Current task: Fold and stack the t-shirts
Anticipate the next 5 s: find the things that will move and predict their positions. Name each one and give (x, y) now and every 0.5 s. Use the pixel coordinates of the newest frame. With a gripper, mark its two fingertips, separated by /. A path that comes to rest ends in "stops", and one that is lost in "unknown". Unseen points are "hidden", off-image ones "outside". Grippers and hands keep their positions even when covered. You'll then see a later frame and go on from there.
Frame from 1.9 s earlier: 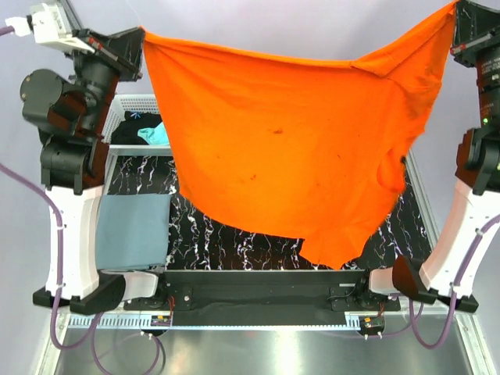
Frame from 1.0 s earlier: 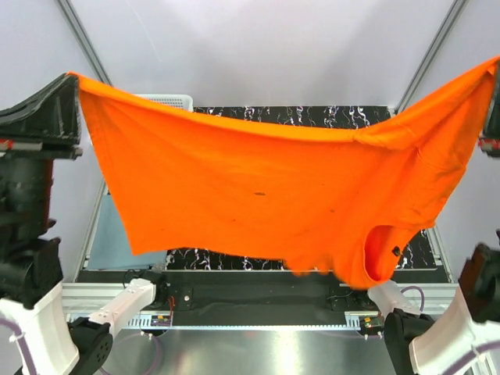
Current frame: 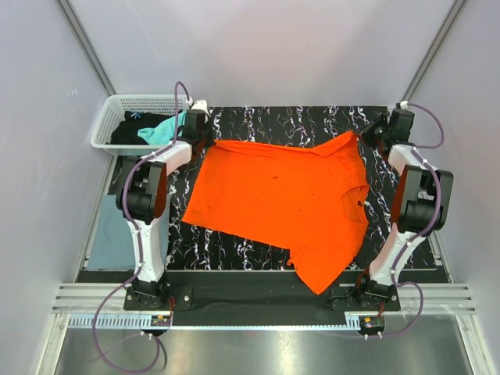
orange t-shirt: (287, 200) (284, 195) (284, 202) (284, 208) stops
robot's left gripper: (209, 138)/(209, 138) (208, 127)/(208, 127) (204, 142)/(204, 142) (200, 149)/(200, 149) (199, 158)/(199, 158) (199, 160)/(199, 160) (198, 163)/(198, 163) (196, 164)/(196, 164) (196, 164)/(196, 164) (194, 167)/(197, 167) (190, 160)/(200, 157)
robot's right gripper: (355, 132)/(355, 132) (355, 131)/(355, 131) (356, 147)/(356, 147) (352, 167)/(352, 167) (351, 177)/(351, 177) (350, 181)/(350, 181) (350, 182)/(350, 182) (351, 180)/(351, 180) (349, 187)/(349, 187) (350, 191)/(350, 191) (348, 204)/(348, 204)

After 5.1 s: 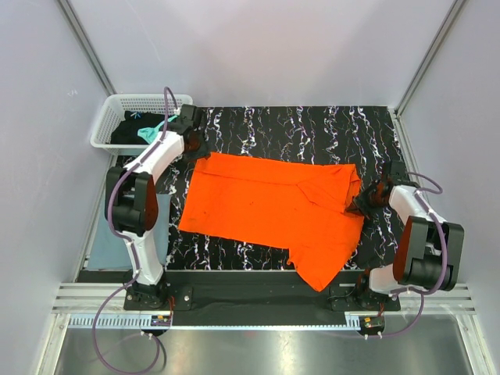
robot's left gripper: (196, 161)/(206, 158) (214, 161)/(222, 160) (211, 165)/(219, 164) (209, 166)/(217, 164) (210, 164)/(220, 162) (224, 177)/(233, 175) (239, 189)/(249, 189) (235, 190)/(245, 190) (227, 184)/(236, 184) (224, 187)/(233, 187) (224, 188)/(233, 187)
robot's right gripper: (347, 209)/(347, 210) (352, 167)/(360, 176) (353, 168)/(355, 170) (361, 177)/(361, 177) (364, 166)/(375, 176) (331, 188)/(341, 196) (315, 204)/(316, 204) (313, 202)/(313, 202) (314, 188)/(314, 188) (310, 174)/(319, 178) (306, 177)/(319, 181)

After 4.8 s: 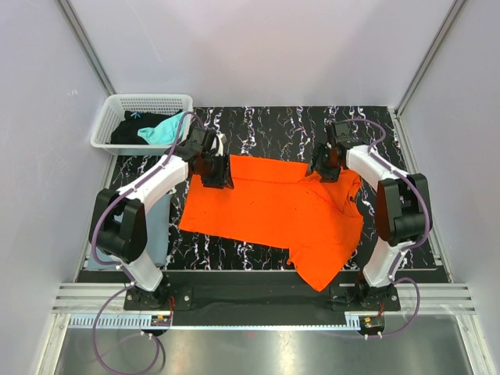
robot's left gripper: (224, 187)/(233, 187) (223, 189)/(233, 189) (223, 189)/(233, 188) (219, 187)/(228, 186) (212, 182)/(221, 181) (212, 173)/(221, 171) (213, 167)/(222, 164) stops
robot's right gripper: (307, 175)/(320, 181) (307, 183)/(320, 186) (310, 183)/(313, 184) (312, 188)/(312, 188) (309, 196)/(309, 196) (304, 198)/(313, 203) (349, 169)/(360, 176) (350, 171)/(360, 177) (356, 176)/(356, 176) (361, 180)/(362, 181) (362, 171)/(379, 182)

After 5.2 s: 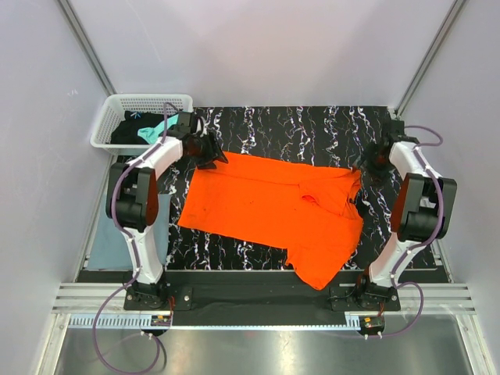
orange t-shirt: (282, 210) (283, 207) (289, 193) stops
robot's left gripper: (216, 167)/(227, 162) (223, 175)/(233, 170) (228, 164)/(237, 158) (219, 184)/(231, 178) (186, 208)/(196, 202) (186, 217)/(193, 211) (190, 217)/(196, 212) (193, 212)/(193, 212) stops
robot's right gripper: (354, 173)/(369, 185) (351, 182)/(361, 189) (354, 154)/(367, 163) (373, 139)/(397, 151) (319, 196)/(342, 206) (328, 213)/(346, 224) (330, 215)/(349, 227) (341, 237)/(352, 248) (342, 239)/(350, 249) (343, 237)/(345, 238) (351, 237)/(351, 237)

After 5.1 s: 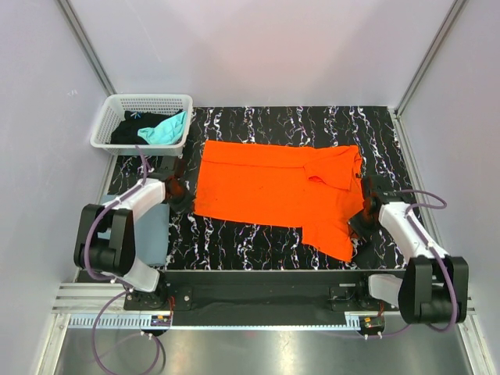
orange t-shirt: (288, 191) (285, 186) (286, 176) stops
robot's left gripper: (193, 209)/(193, 209) (191, 208)/(191, 208) (196, 176)/(196, 176) (199, 167)/(199, 167) (200, 167)/(200, 167) (190, 160)/(202, 157) (214, 178)/(220, 177) (214, 182)/(220, 181) (212, 182)/(219, 181) (212, 184)/(219, 182) (211, 188)/(219, 186)
robot's right gripper: (352, 236)/(352, 236) (359, 213)/(359, 213) (357, 181)/(357, 181) (357, 170)/(357, 170) (356, 171)/(357, 171) (348, 155)/(364, 166) (301, 186)/(305, 188) (299, 180)/(306, 182) (300, 167)/(309, 169) (303, 178)/(306, 179) (300, 172)/(308, 174)

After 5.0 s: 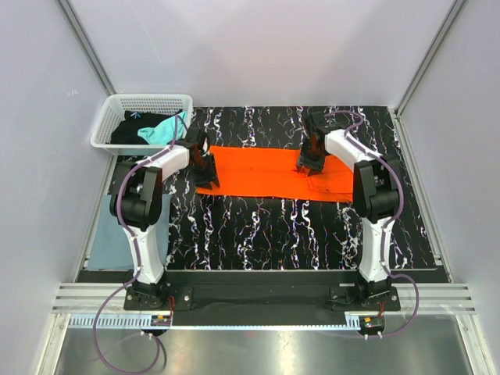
orange t-shirt: (285, 174) (287, 192) (280, 207) (278, 195) (286, 194) (295, 199) (293, 196) (291, 191) stops
robot's left gripper: (211, 189)/(219, 187) (238, 237)/(246, 236) (238, 270)/(256, 272) (233, 229)/(256, 233) (245, 230)/(267, 236) (271, 251)/(292, 253) (246, 222)/(265, 219) (237, 246)/(255, 243) (253, 257)/(266, 254) (255, 256)/(266, 253) (258, 255)/(264, 253)
robot's right gripper: (300, 171)/(309, 175) (326, 168)/(346, 181) (313, 178)/(334, 188) (297, 148)/(318, 152) (298, 119)/(321, 124) (298, 131)/(321, 135) (280, 148)/(302, 149) (293, 150)/(317, 151) (313, 242)/(331, 250) (316, 246)/(331, 255) (317, 248)/(329, 256)

